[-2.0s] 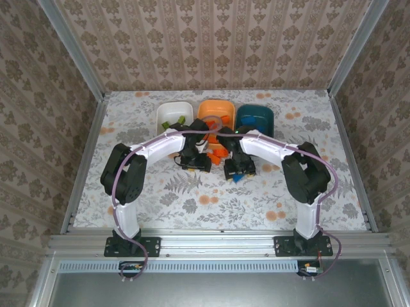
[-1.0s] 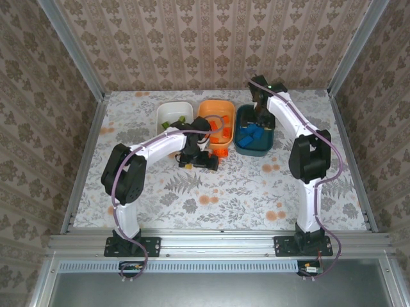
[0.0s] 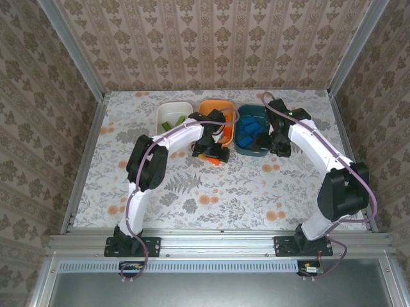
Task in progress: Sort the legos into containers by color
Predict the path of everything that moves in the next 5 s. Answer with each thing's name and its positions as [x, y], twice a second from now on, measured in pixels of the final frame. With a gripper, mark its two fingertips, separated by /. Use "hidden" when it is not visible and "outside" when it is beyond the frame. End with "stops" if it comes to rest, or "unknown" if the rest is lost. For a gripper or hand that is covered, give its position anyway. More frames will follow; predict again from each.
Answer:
orange lego brick: [213, 160] [214, 160] [210, 165] hidden hidden hidden [211, 130] stops
robot's left gripper: [204, 158]/[223, 162] [208, 161]/[219, 164] [200, 166]/[212, 169] [198, 167]/[210, 169] [205, 147]/[218, 148] [206, 134]/[218, 134] [212, 128]/[223, 128] [208, 127]/[224, 126] [206, 127]/[223, 125] [193, 135]/[212, 134] [175, 142]/[195, 138]
robot's right gripper: [258, 151]/[277, 154] [260, 155]/[278, 158] [257, 166]/[274, 173] [258, 187]/[272, 199] [259, 185]/[273, 198] [260, 183]/[276, 195] [265, 180]/[280, 193] [266, 179]/[282, 192] [265, 178]/[281, 190] [252, 174]/[269, 185] [240, 172]/[260, 181]

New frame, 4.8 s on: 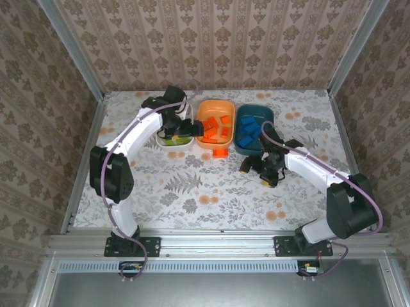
orange lego brick: [220, 153] [220, 153] [220, 153] [220, 153] [220, 153] hidden hidden hidden hidden hidden [215, 104]
robot's left gripper: [180, 137]/[200, 135] [172, 139]/[191, 131] [167, 143]/[185, 133] [161, 147]/[180, 137] [158, 150]/[178, 141] [157, 151]/[176, 142] [157, 151]/[176, 142] [158, 154]/[177, 145] [160, 153]/[179, 143] [162, 154]/[180, 145] [162, 155]/[181, 146]
robot's right gripper: [244, 173]/[262, 183] [234, 169]/[256, 171] [224, 170]/[245, 166] [213, 176]/[233, 171] [210, 166]/[230, 163] [211, 158]/[229, 156] [216, 156]/[228, 155] [223, 165]/[234, 163] [228, 151]/[239, 153] [216, 110]/[225, 116] [206, 102]/[216, 106]

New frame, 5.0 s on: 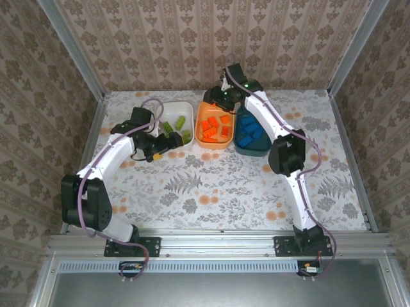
orange lego brick: [215, 104] [214, 113] [213, 114] [214, 112] stops
robot's left gripper: [163, 155]/[181, 146] [159, 157]/[177, 148] [159, 157]/[177, 147] [159, 157]/[177, 147] [154, 150]/[172, 140] [147, 134]/[165, 125] [132, 134]/[154, 127] [118, 148]/[142, 143] [112, 153]/[136, 147] [112, 151]/[135, 146] [116, 148]/[138, 145]
robot's right gripper: [206, 101]/[216, 106] [208, 112]/[218, 115] [208, 113]/[220, 117] [207, 113]/[220, 117] [207, 104]/[222, 108] [219, 97]/[235, 98] [265, 111]/[283, 112] [285, 136]/[303, 139] [278, 139]/[298, 141] [278, 137]/[298, 140] [278, 135]/[298, 138]

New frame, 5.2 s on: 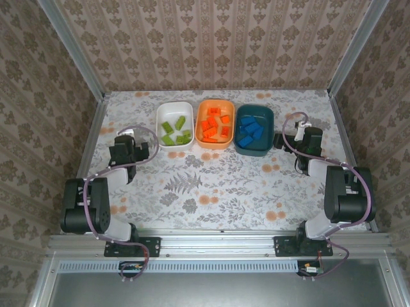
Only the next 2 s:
robot's right gripper: [278, 136]/[298, 138] [278, 136]/[297, 138] [273, 139]/[293, 140] [276, 143]/[297, 144] [274, 140]/[296, 140]

